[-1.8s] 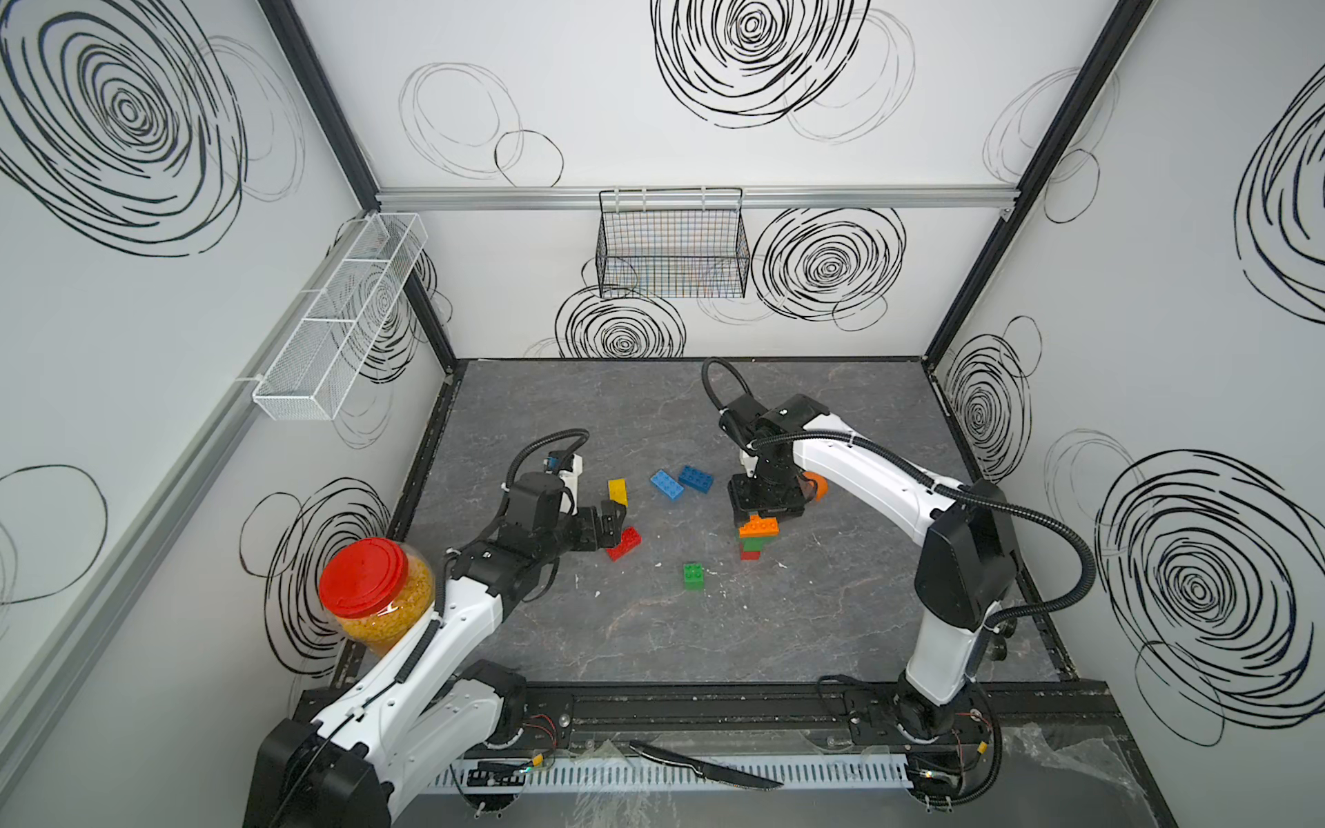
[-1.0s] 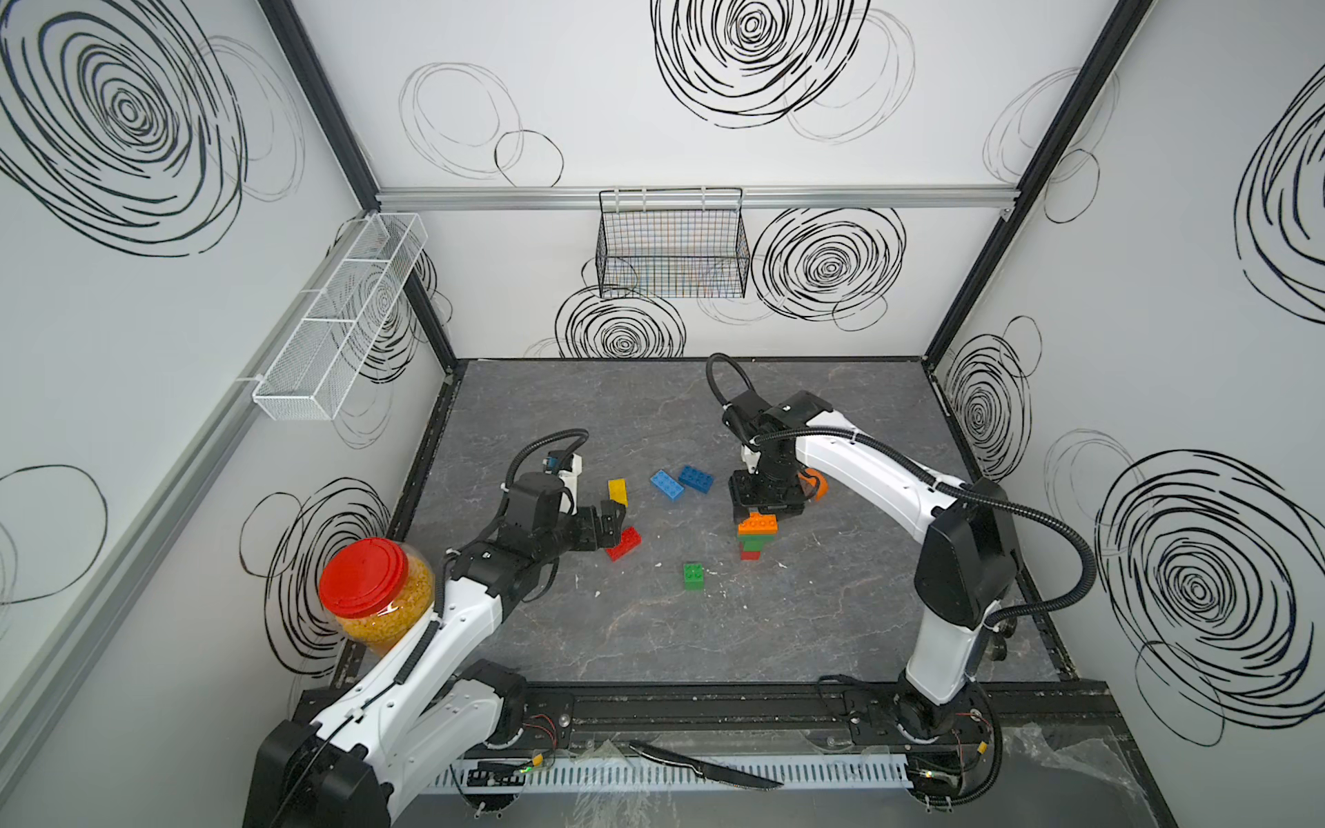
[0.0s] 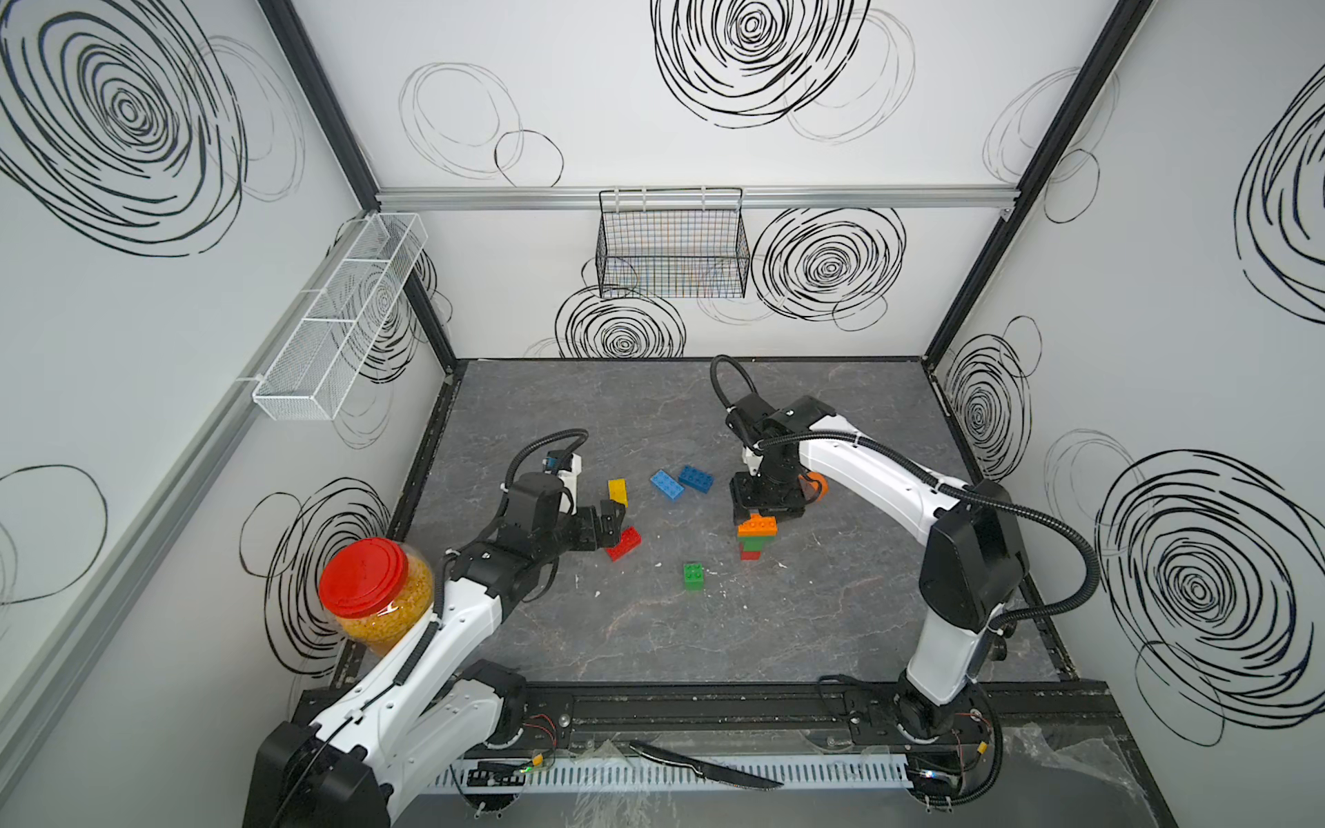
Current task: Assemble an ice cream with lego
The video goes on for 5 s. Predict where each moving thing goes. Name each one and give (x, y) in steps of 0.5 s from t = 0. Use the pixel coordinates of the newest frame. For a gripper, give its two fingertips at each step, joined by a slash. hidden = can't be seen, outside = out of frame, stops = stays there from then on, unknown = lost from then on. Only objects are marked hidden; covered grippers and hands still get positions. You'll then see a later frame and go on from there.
right gripper: (737, 522)/(783, 520) (737, 522)/(783, 520) (737, 522)/(783, 520) (737, 522)/(783, 520) (735, 520)/(781, 520) (735, 520)/(781, 520) (732, 521)/(783, 520) (727, 520)/(791, 517) (760, 474)/(824, 476) (801, 455)/(855, 468) (796, 464)/(844, 472)

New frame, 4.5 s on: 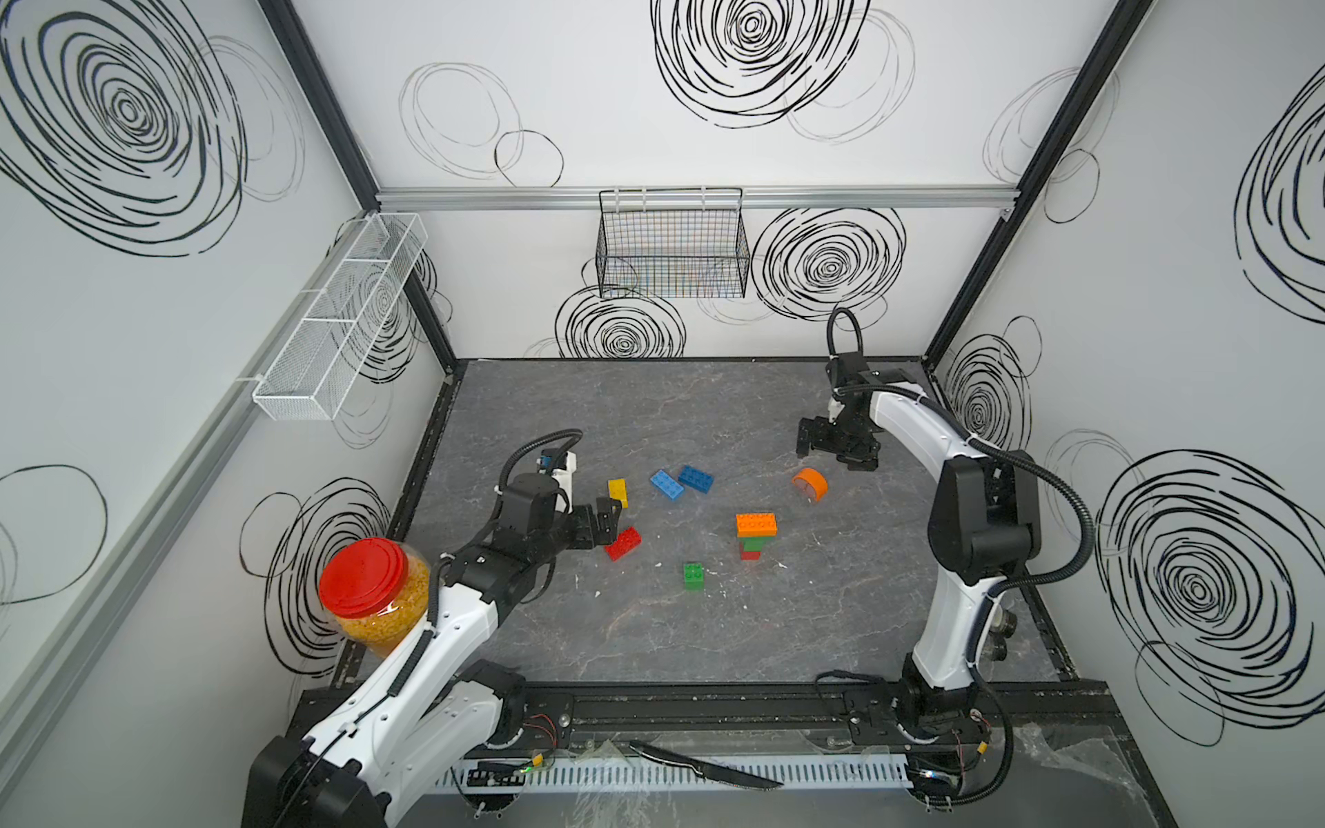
rounded orange lego piece: (812, 482) (809, 483) (806, 484) (803, 484) (803, 486) (803, 474) (780, 455) (764, 464) (756, 489) (756, 503) (755, 506)
right gripper: (801, 455)/(855, 468) (796, 464)/(844, 472) (791, 472)/(833, 475) (787, 478)/(824, 478) (789, 480)/(820, 478) (791, 470)/(818, 466) (776, 458)/(797, 451) (766, 471)/(779, 458) (760, 497)/(766, 479) (760, 511)/(766, 493) (758, 514)/(765, 495)

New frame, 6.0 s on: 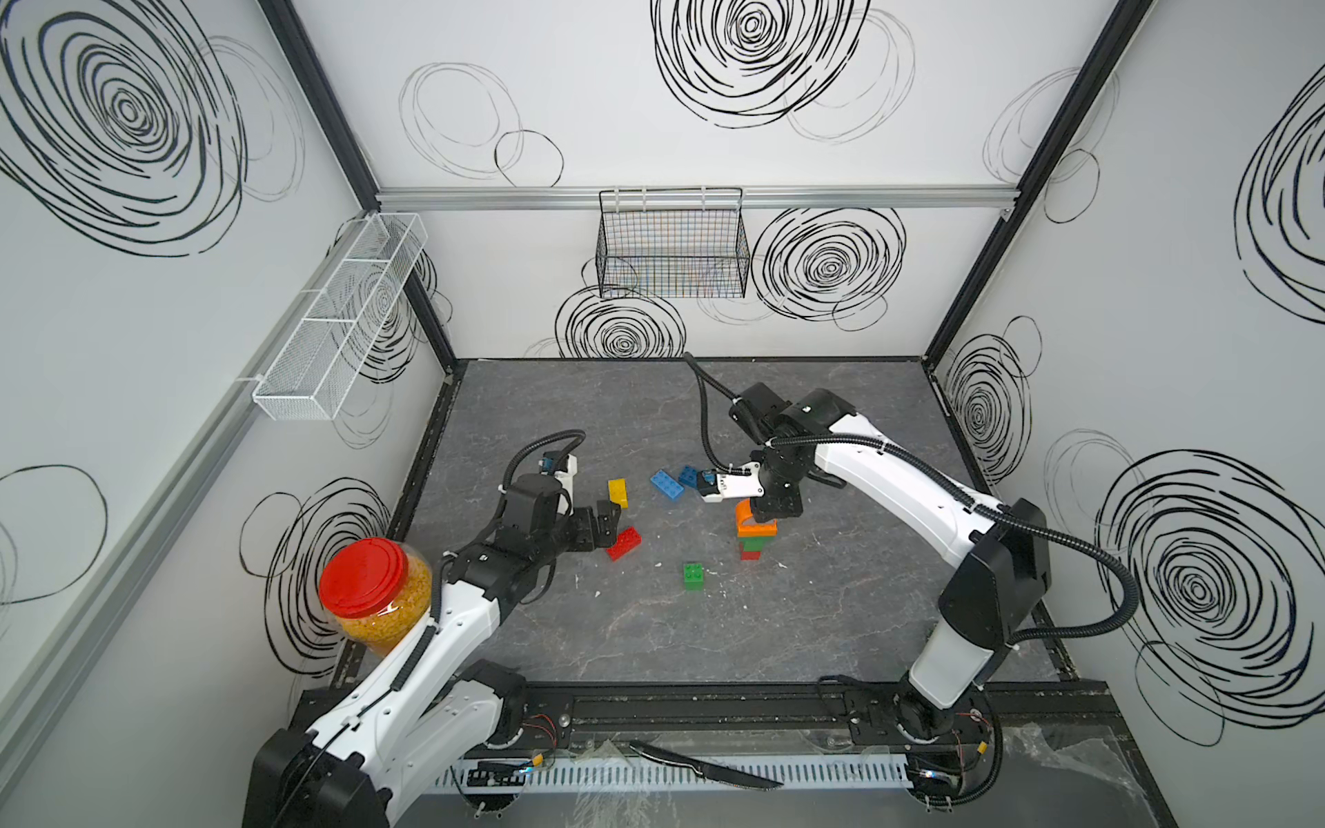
right gripper: (756, 520)/(764, 501) (756, 523)/(764, 504) (754, 524)/(762, 505) (752, 525)/(761, 506) (751, 526)/(759, 507) (749, 526)/(759, 507) (748, 526)/(758, 507) (747, 528)/(758, 508) (745, 534)/(756, 509) (732, 519)/(757, 525) (720, 521)/(780, 530)

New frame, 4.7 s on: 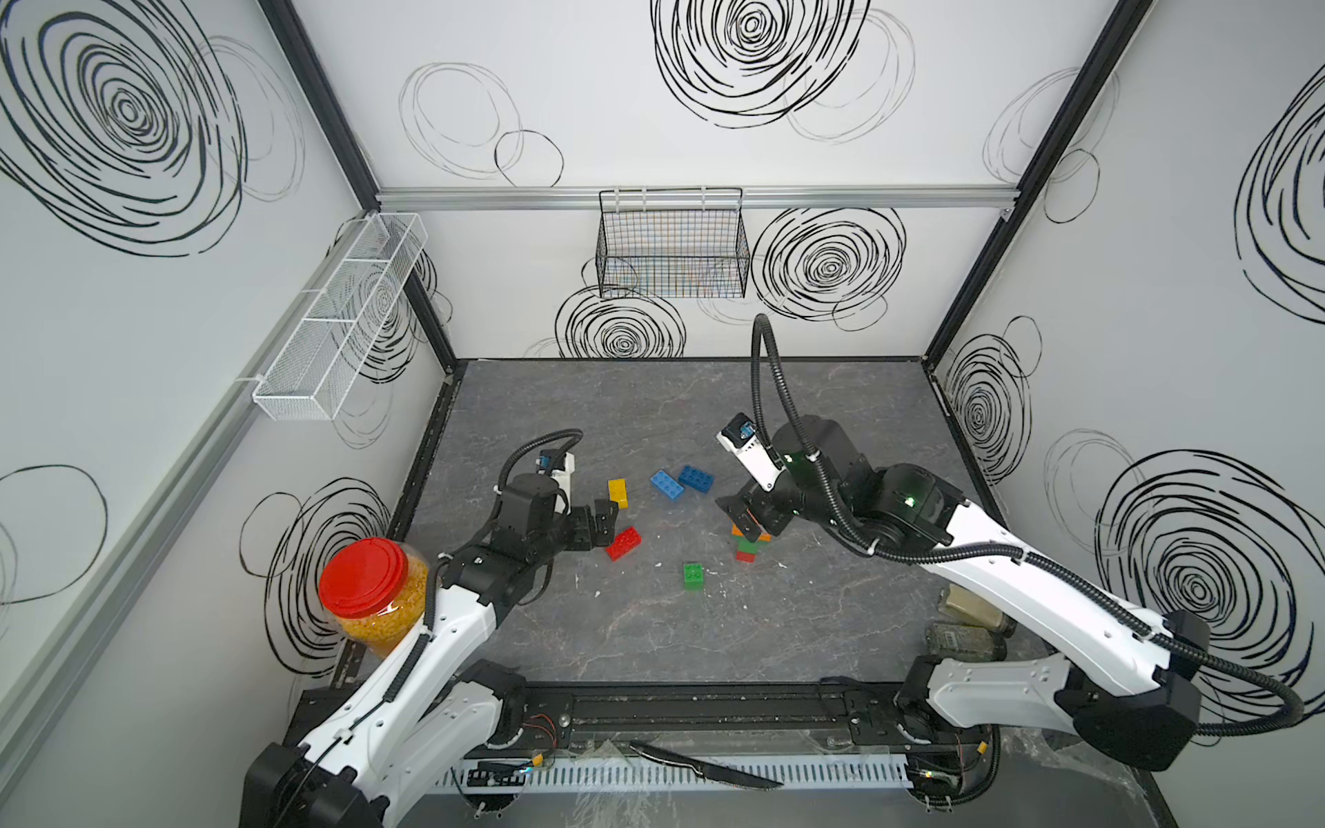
long orange lego brick: (752, 528) (755, 526) (754, 526) (754, 526) (754, 526) (754, 526) (752, 526) (753, 526) (768, 509) (776, 509) (789, 511)
green and red lego stack: (747, 546) (749, 546) (749, 546) (749, 546) (749, 546) (749, 546) (748, 546) (749, 546) (760, 538) (768, 542) (781, 549)
rounded orange lego piece: hidden (756, 513) (754, 513) (752, 513) (750, 513) (749, 513) (748, 512) (749, 513) (766, 497) (776, 497) (789, 501)
right gripper: (725, 507)/(758, 536) (718, 530)/(796, 526) (726, 526)/(812, 530) (726, 527)/(805, 533) (724, 530)/(793, 534) (724, 530)/(786, 533) (725, 530)/(780, 532) (726, 530)/(782, 532) (745, 515)/(795, 517) (760, 513)/(801, 517) (774, 513)/(809, 517)

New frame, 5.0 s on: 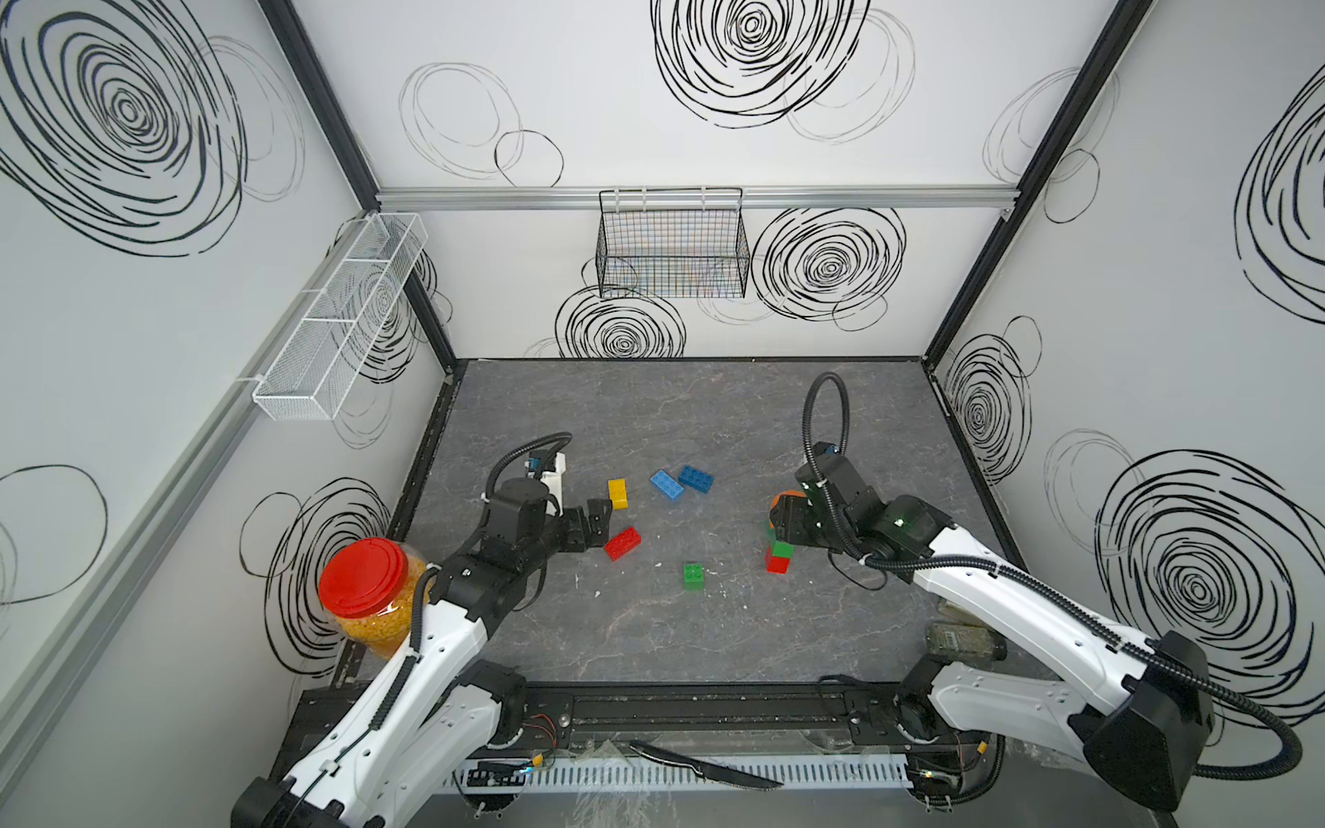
long orange lego brick: (789, 511) (794, 526) (799, 540) (793, 544) (790, 554) (796, 563) (793, 571) (795, 579) (793, 587) stops
green and red lego stack: (781, 549) (788, 562) (795, 575) (791, 581) (795, 592) (804, 602) (803, 610) (803, 619) (804, 626) stops
rounded orange lego piece: (789, 501) (795, 514) (801, 528) (795, 532) (794, 542) (798, 549) (795, 556) (795, 565) (793, 572) stops
right gripper: (774, 513)/(809, 517) (778, 523)/(815, 527) (783, 532)/(820, 536) (775, 534)/(814, 534) (773, 546)/(815, 542) (778, 555)/(819, 551) (774, 563)/(816, 558) (774, 571)/(817, 566) (772, 578)/(816, 572) stops

